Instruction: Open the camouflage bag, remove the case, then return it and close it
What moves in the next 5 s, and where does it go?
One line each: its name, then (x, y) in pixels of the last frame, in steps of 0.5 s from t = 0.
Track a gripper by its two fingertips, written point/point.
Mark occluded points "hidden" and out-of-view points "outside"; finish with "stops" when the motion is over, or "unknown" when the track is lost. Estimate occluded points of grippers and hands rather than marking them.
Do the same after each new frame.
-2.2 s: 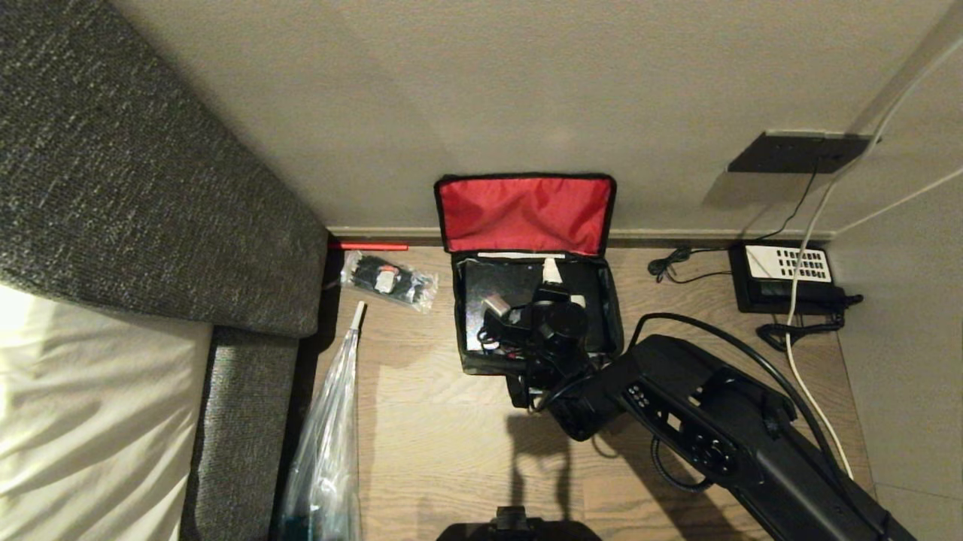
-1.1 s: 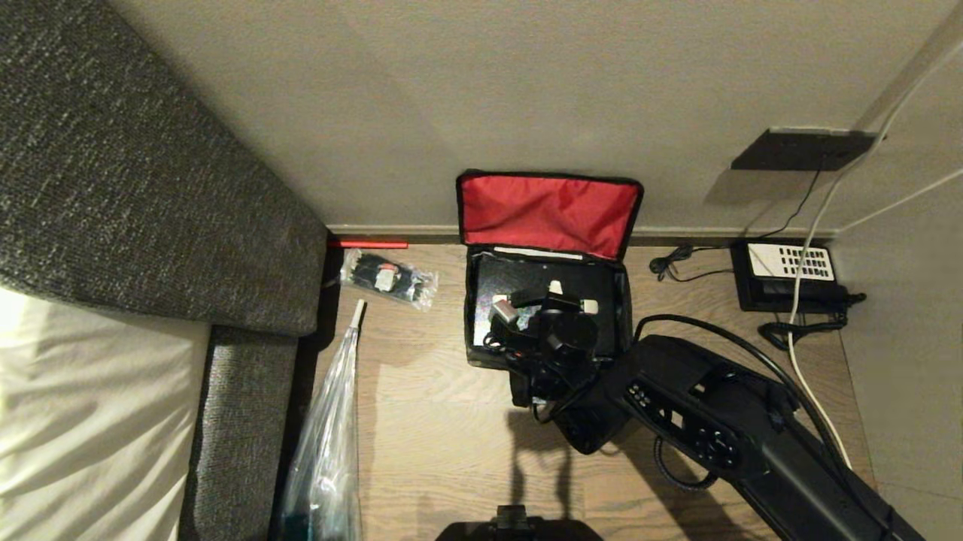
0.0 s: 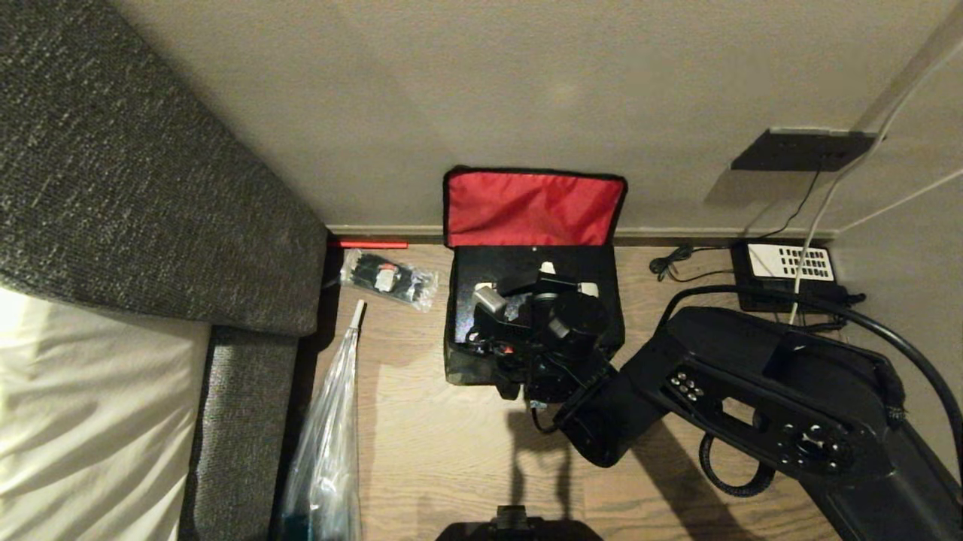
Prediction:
robot's left gripper: outside outside outside outside outside outside outside outside outside outside (18, 513)/(21, 514)

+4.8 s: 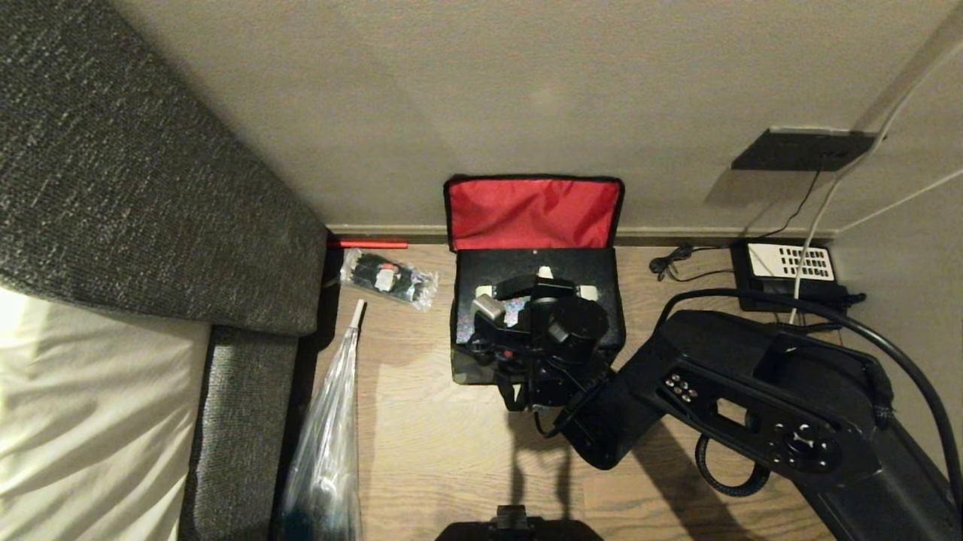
robot's left gripper: outside (125, 351)/(125, 350) (296, 320)/(297, 318) (328, 355)/(329, 352) (341, 371)/(341, 369) (282, 369)/(282, 367) (183, 523)/(181, 523) outside outside stops

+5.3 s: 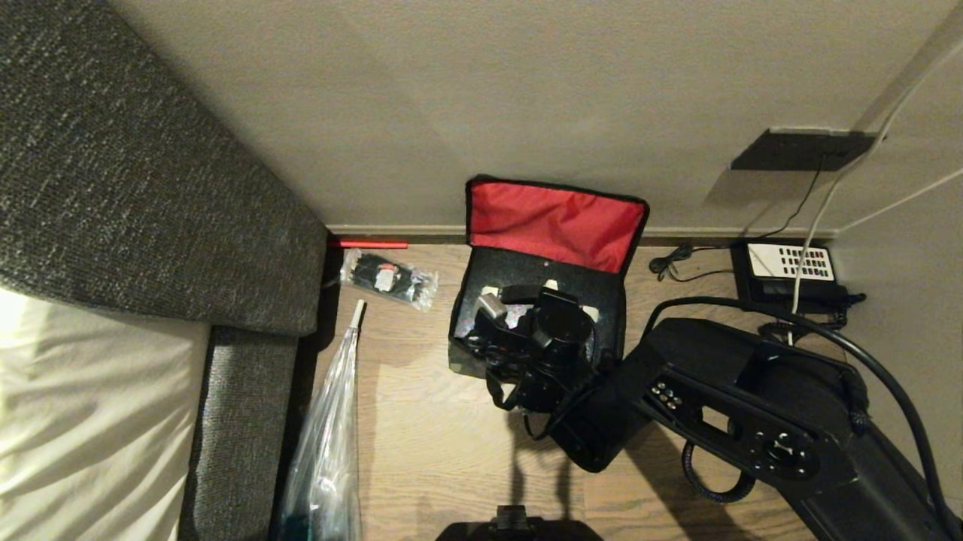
robot's right gripper: (539, 281)/(541, 277) (531, 289)/(533, 286) (530, 277)/(531, 274) (537, 260)/(539, 256) (546, 253)/(548, 249) (550, 255)/(552, 251) (545, 264)/(547, 260) (543, 262)/(545, 258) (544, 280)/(546, 277) (550, 282)/(553, 278) (547, 302)/(549, 299)

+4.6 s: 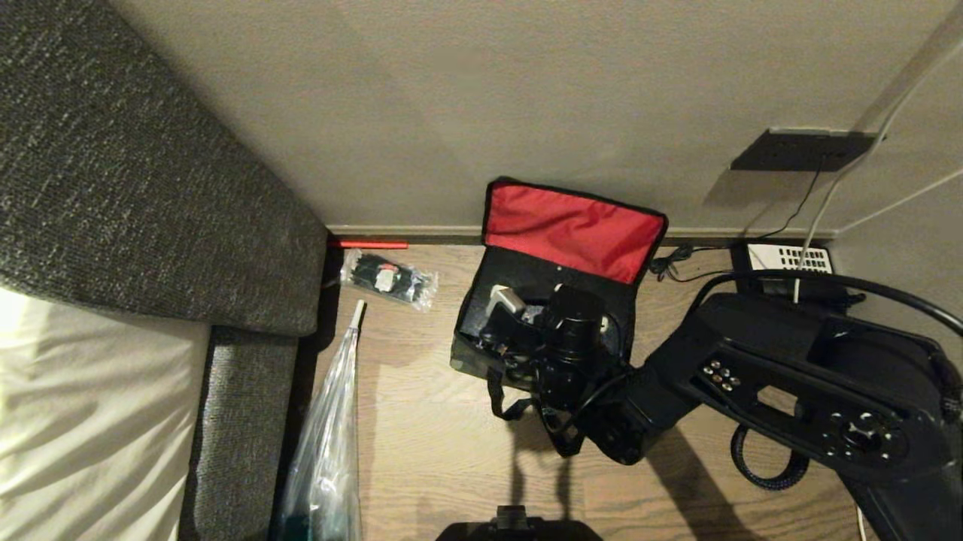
black case with handle: (546, 320) (546, 323) (545, 320) (545, 310) (546, 301) (541, 313) (534, 324) (539, 317) (548, 301) (557, 284) (577, 280)
robot's right gripper: (550, 287)/(552, 283) (547, 303)/(549, 300) (547, 295)/(549, 292) (554, 265)/(556, 261) (556, 264)/(558, 260) (537, 296)/(540, 292) (534, 302)/(537, 299) (535, 298)/(538, 294) (545, 274)/(548, 271) (555, 252)/(558, 247) (575, 235)/(579, 230)

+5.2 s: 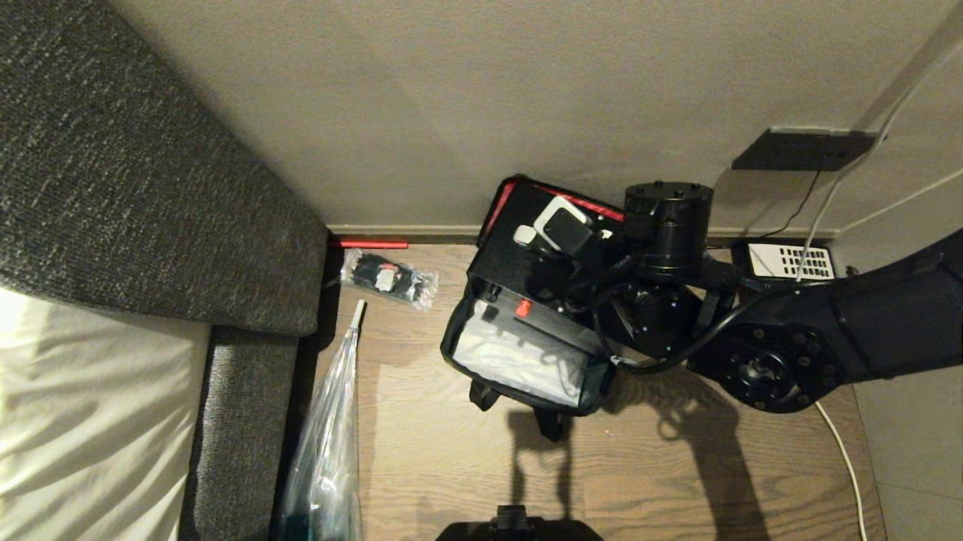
black case with handle: (587, 281) (654, 287) (713, 296) (746, 312) (751, 325) (742, 332) (732, 340) stops
robot's right gripper: (589, 232)/(593, 227) (649, 230)/(653, 225) (748, 244)/(753, 239) (805, 273)/(810, 268) (816, 297)/(821, 294) (802, 309)/(807, 306) (782, 317)/(786, 314) (764, 325)/(776, 317) (741, 339)/(774, 313) (779, 307)/(781, 306) (928, 365)/(931, 364)

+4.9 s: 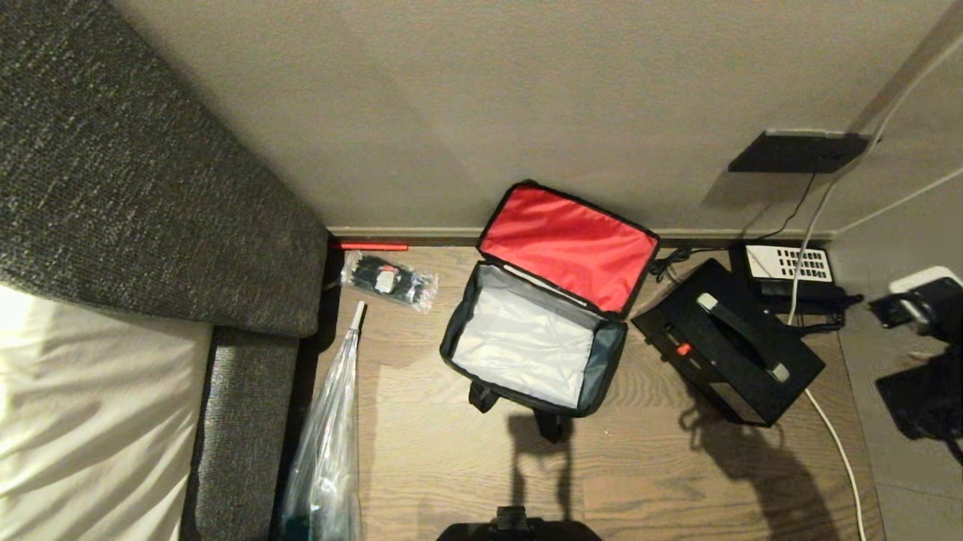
robot's right gripper: (902, 352)/(905, 352) outside outside stops

